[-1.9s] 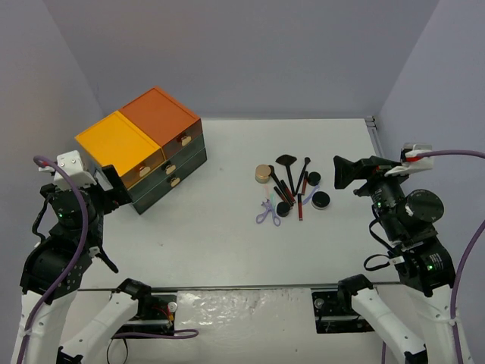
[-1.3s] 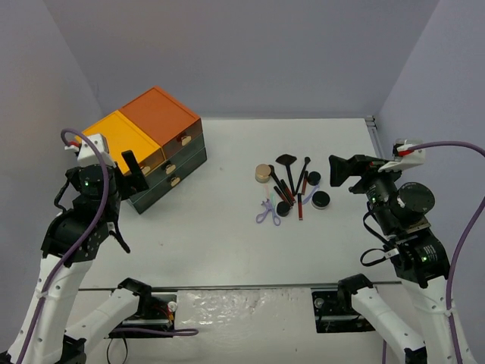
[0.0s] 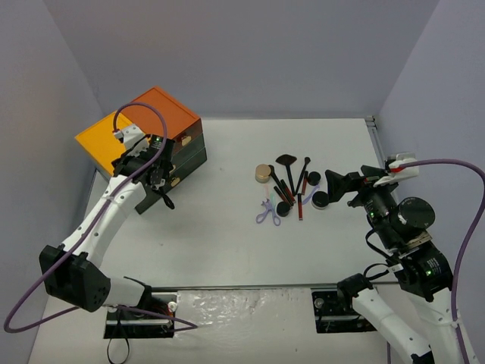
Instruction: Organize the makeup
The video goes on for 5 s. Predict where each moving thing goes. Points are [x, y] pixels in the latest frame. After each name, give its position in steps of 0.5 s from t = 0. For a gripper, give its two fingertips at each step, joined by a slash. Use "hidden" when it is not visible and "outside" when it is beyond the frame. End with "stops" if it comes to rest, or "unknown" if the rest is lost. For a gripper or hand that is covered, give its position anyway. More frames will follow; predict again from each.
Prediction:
clear drawer of yellow compartment: [135, 162] [135, 162] [135, 162] [135, 162] [141, 169] [149, 177] [155, 184] stops
robot's left gripper: [133, 180]/[155, 167] [136, 179]/[155, 167] [138, 177]/[152, 169] [142, 174]/[150, 169] [156, 188]/[164, 183] [166, 197]/[174, 192] [171, 209]/[194, 196] [220, 187]/[248, 184] [257, 203]/[277, 207] [260, 209]/[274, 215] [258, 215]/[270, 221]
robot's right gripper: [327, 170]/[359, 166] [328, 174]/[361, 169] [330, 176]/[362, 171] [329, 178]/[361, 172] [329, 179]/[362, 173] [330, 180]/[363, 174] [329, 180]/[362, 174] [328, 178]/[360, 172] [329, 178]/[361, 173] [332, 181]/[364, 176] [332, 183]/[364, 177]

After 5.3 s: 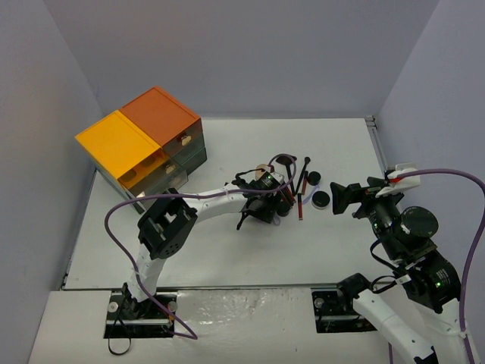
purple scissor-handled tool: [268, 213] [267, 215] [265, 217] [231, 180] [163, 163] [149, 176] stops
pink eyebrow razor: hidden hidden hidden [268, 197] [268, 197] [268, 197] [268, 197] [268, 197] [268, 197] [266, 196] [254, 186]
robot's left gripper: [260, 215]/[270, 220] [264, 214]/[270, 218] [262, 219]/[264, 220] [235, 175]/[238, 176] [152, 170]/[154, 170] [140, 168]/[158, 168] [224, 172]/[246, 175] [251, 194]/[269, 195] [259, 189]/[275, 188] [260, 191]/[262, 191] [250, 185]/[252, 186]
robot's right gripper: [332, 183]/[364, 178] [332, 183]/[365, 178] [333, 184]/[365, 179] [335, 182]/[367, 177] [328, 182]/[360, 175] [328, 182]/[360, 176] [328, 182]/[360, 176] [329, 183]/[361, 177] [329, 185]/[361, 179] [330, 186]/[362, 180] [321, 181]/[353, 176]

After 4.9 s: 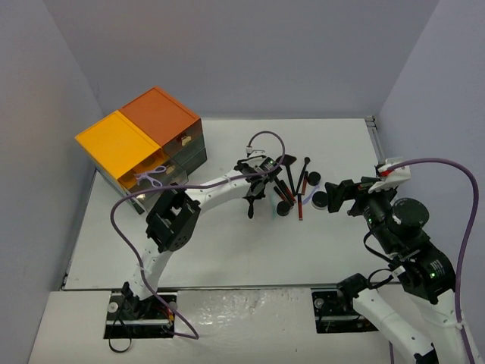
pink eyebrow razor: [264, 193] [226, 166] [155, 173] [156, 188] [155, 193] stops
mint green eyebrow razor: [273, 206] [273, 206] [273, 206] [273, 206] [273, 206] [273, 206] [273, 206] hidden [202, 161] hidden [163, 181]
robot's left gripper: [251, 194]/[253, 194] [227, 150]/[229, 150] [152, 163]/[154, 163] [148, 161]/[163, 162] [234, 175]/[250, 177] [262, 194]/[276, 194] [266, 197]/[277, 196] [258, 198]/[259, 198] [196, 140]/[197, 140] [151, 160]/[154, 160] [142, 158]/[168, 161]
robot's right gripper: [326, 183]/[358, 178] [315, 177]/[346, 172] [318, 176]/[350, 172] [320, 177]/[351, 173] [322, 177]/[354, 174] [327, 180]/[358, 177] [331, 182]/[363, 180] [331, 182]/[363, 180] [322, 179]/[353, 177] [314, 177]/[344, 175] [301, 175]/[328, 181]

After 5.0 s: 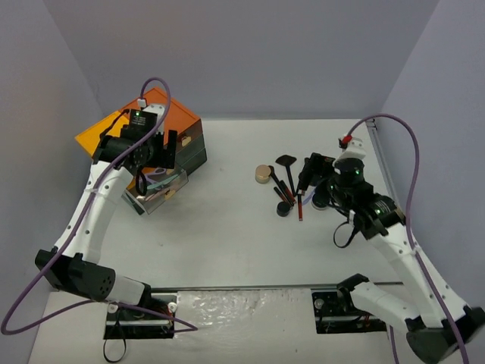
purple eyebrow razor: [311, 196] [311, 196] [311, 196] [311, 196] [310, 195] [290, 167] [256, 164] [246, 174] [245, 175] [243, 175] [235, 176]
large black-lidded powder jar: [321, 200] [321, 200] [326, 199] [333, 198] [333, 198] [333, 198] hidden hidden hidden hidden hidden
robot's left gripper: [142, 158]/[168, 161] [136, 160]/[164, 160] [136, 170]/[164, 170] [139, 171]/[166, 172] [142, 173]/[169, 173] [175, 167]/[198, 167] [210, 162]/[230, 161] [224, 155]/[238, 152] [233, 157]/[244, 155] [240, 160]/[246, 158] [242, 158]/[243, 158]
robot's right gripper: [300, 175]/[328, 181] [294, 189]/[309, 196] [305, 191]/[315, 198] [309, 188]/[318, 194] [315, 193]/[316, 194] [292, 160]/[293, 160] [255, 155]/[257, 155] [243, 166]/[244, 165] [240, 168]/[241, 167] stops

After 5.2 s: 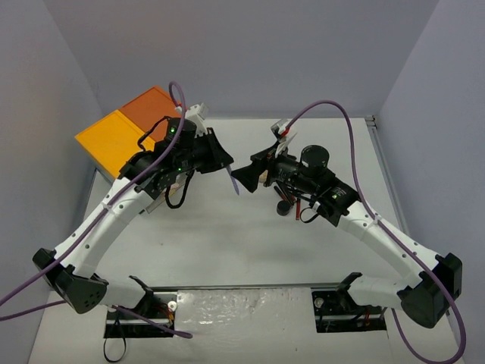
clear drawer of yellow compartment: [155, 184] [155, 184] [155, 184] [155, 184] [153, 182] [142, 171] [138, 166] [135, 162] stops
purple eyebrow razor: [231, 176] [169, 165] [162, 167] hidden hidden hidden hidden hidden hidden hidden hidden
robot's left gripper: [230, 159]/[230, 159] [145, 144]/[145, 144] [145, 159]/[151, 155] [146, 153]/[163, 147] [176, 181]/[205, 182] [168, 181]/[197, 182] [143, 168]/[172, 165] [142, 164]/[171, 161] [167, 147]/[196, 141] [174, 151]/[196, 142] [179, 147]/[195, 137]
robot's right gripper: [232, 173]/[249, 159] [251, 176]/[271, 161] [257, 185]/[279, 171] [260, 186]/[282, 172] [261, 185]/[284, 171] [266, 185]/[290, 171] [267, 185]/[290, 172] [267, 187]/[291, 173] [273, 179]/[300, 168] [281, 178]/[309, 169] [286, 185]/[313, 175]

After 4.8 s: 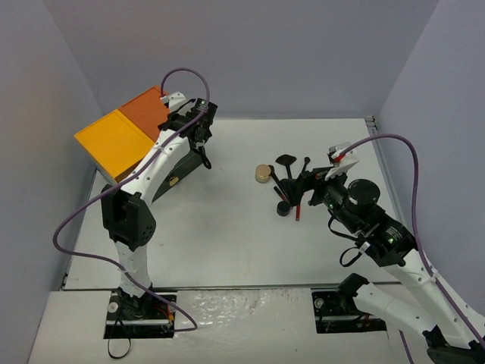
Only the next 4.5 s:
robot's left gripper: [176, 146]/[194, 136] [179, 149]/[192, 141] [179, 145]/[186, 140] [190, 153]/[197, 148] [201, 164]/[208, 159] [204, 170]/[219, 162] [225, 163]/[247, 157] [216, 158]/[246, 161] [172, 160]/[201, 160] [167, 166]/[197, 165]
robot's right gripper: [283, 180]/[311, 171] [290, 187]/[316, 177] [289, 189]/[316, 178] [290, 189]/[316, 178] [291, 189]/[319, 178] [292, 190]/[319, 179] [287, 185]/[313, 176] [300, 183]/[321, 188] [294, 212]/[308, 215] [299, 211]/[303, 212]

